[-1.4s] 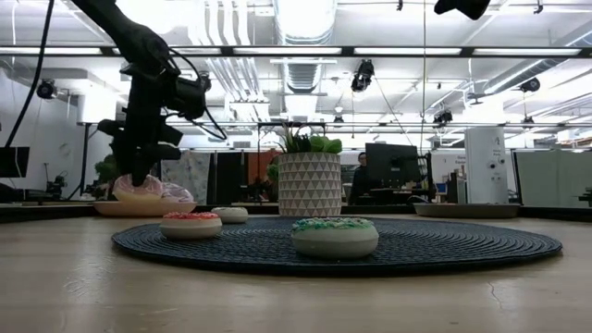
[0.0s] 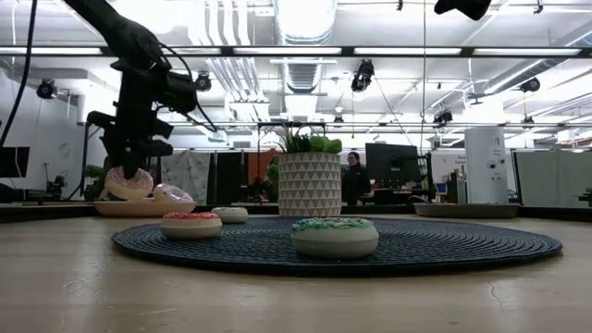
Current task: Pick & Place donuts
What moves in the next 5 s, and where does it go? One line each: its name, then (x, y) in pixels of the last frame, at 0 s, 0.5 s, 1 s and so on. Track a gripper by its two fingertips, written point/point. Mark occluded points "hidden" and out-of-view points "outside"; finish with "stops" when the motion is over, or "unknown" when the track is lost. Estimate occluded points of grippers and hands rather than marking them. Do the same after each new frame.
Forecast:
pink frosted ring donut: (129, 184) (129, 190) (128, 195) stops
robot's left gripper: (122, 172)/(129, 177) (121, 182)/(128, 187) (119, 188)/(127, 192) (119, 186)/(130, 193) (133, 173)/(144, 178) (185, 143)/(196, 143) (216, 119)/(226, 113) (230, 101)/(237, 91) (236, 98)/(244, 87) stops
robot's right gripper: (435, 12)/(435, 12) (435, 12)/(435, 12) (435, 12)/(435, 12) (435, 12)/(435, 12) (435, 12)/(435, 12) (435, 12)/(435, 12) (437, 16)/(437, 16) (437, 16)/(437, 16) (461, 26)/(461, 26) (464, 36)/(464, 36) (460, 32)/(460, 32)

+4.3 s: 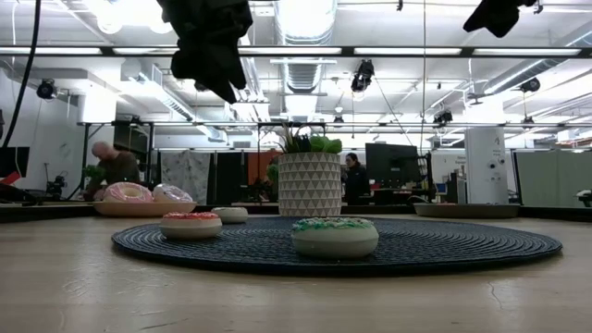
robot's left gripper: (236, 98)/(244, 87) (237, 97)/(244, 87) (237, 97)/(244, 87) (220, 107)/(221, 98) (200, 121)/(199, 109) (188, 159)/(184, 154) (181, 171)/(178, 171) (187, 170)/(185, 170) (195, 191)/(192, 195) (209, 201)/(206, 206) (221, 208)/(219, 214)
robot's right gripper: (465, 29)/(465, 29) (462, 38)/(462, 38) (461, 40)/(461, 40) (458, 40)/(458, 40) (451, 54)/(451, 54) (450, 61)/(450, 61) (447, 67)/(447, 67) (446, 70)/(446, 70) stops

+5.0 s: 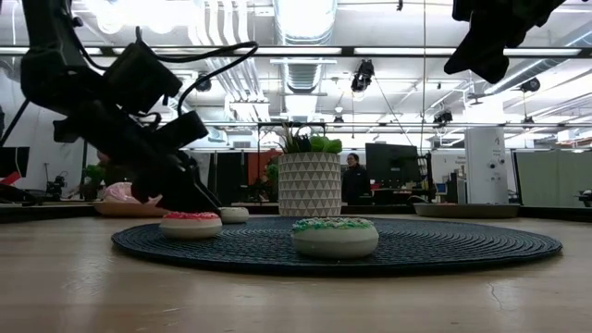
small white donut: (230, 216) (231, 216) (231, 216) (231, 216) (231, 215) (242, 200) (288, 127) (316, 77) (330, 39) (339, 19) (339, 21)
robot's left gripper: (221, 208)/(219, 214) (225, 206)/(224, 211) (227, 209)/(226, 214) (230, 209)/(229, 214) (228, 212)/(227, 216) (232, 207)/(231, 210) (284, 131)/(288, 127) (314, 69)/(320, 63) (324, 43)/(330, 32) (333, 23)/(338, 10) (333, 26)/(339, 12)
robot's right gripper: (446, 71)/(446, 71) (446, 71)/(446, 71) (446, 71)/(446, 71) (446, 71)/(446, 71) (446, 72)/(446, 72) (446, 72)/(446, 72) (445, 70)/(445, 70) (444, 69)/(444, 69) (417, 29)/(415, 40) (389, 25)/(388, 47) (368, 9)/(367, 35)

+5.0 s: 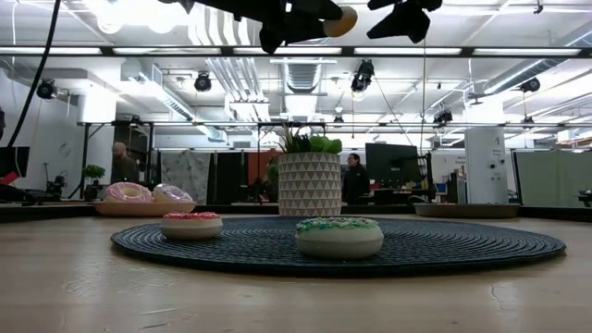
small white donut: (339, 21) (336, 32) (330, 47) (328, 63) (326, 78) (324, 84) stops
robot's left gripper: (333, 26)/(339, 12) (330, 36)/(336, 24) (325, 49)/(329, 39) (323, 49)/(326, 40) (321, 72)/(323, 65) (322, 83)/(323, 77) stops
robot's right gripper: (368, 9)/(367, 35) (373, 3)/(366, 28) (376, 13)/(364, 36) (375, 8)/(362, 32) (365, 27)/(353, 49) (352, 56)/(341, 75) (339, 59)/(330, 79) (337, 66)/(328, 85) (333, 70)/(325, 88) stops

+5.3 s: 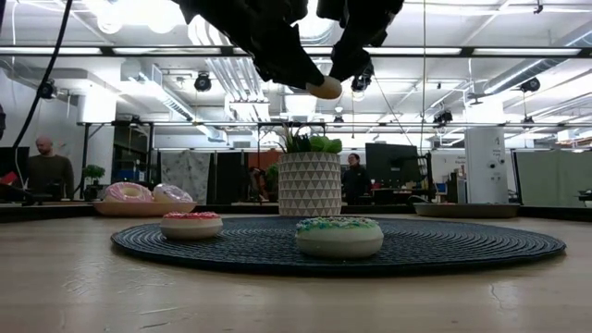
robot's right gripper: (336, 63)/(328, 85) (339, 69)/(331, 89) (340, 73)/(331, 93) (336, 77)/(327, 98) (335, 79)/(328, 98) (335, 81)/(329, 96) stops

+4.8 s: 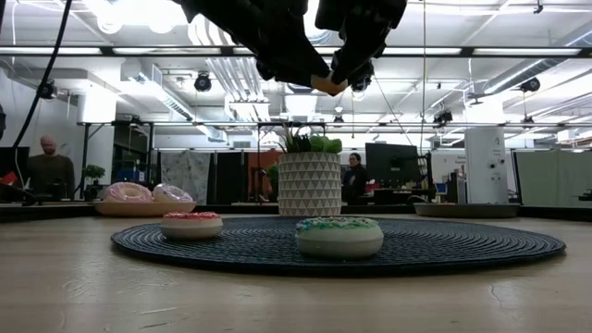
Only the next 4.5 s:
small white donut: (329, 82) (335, 83) (351, 98) (367, 112) (398, 134) (425, 154) (437, 169) (448, 185) (446, 192) (440, 197)
robot's left gripper: (323, 82)/(327, 73) (307, 78)/(311, 70) stops
robot's right gripper: (335, 83)/(331, 94) (341, 86)/(336, 96) (358, 97)/(354, 106) (370, 113)/(370, 120) (400, 133)/(402, 139) (426, 156)/(431, 159) (442, 179)/(450, 181) (447, 189)/(457, 190) (442, 196)/(454, 197) (438, 202)/(449, 203)

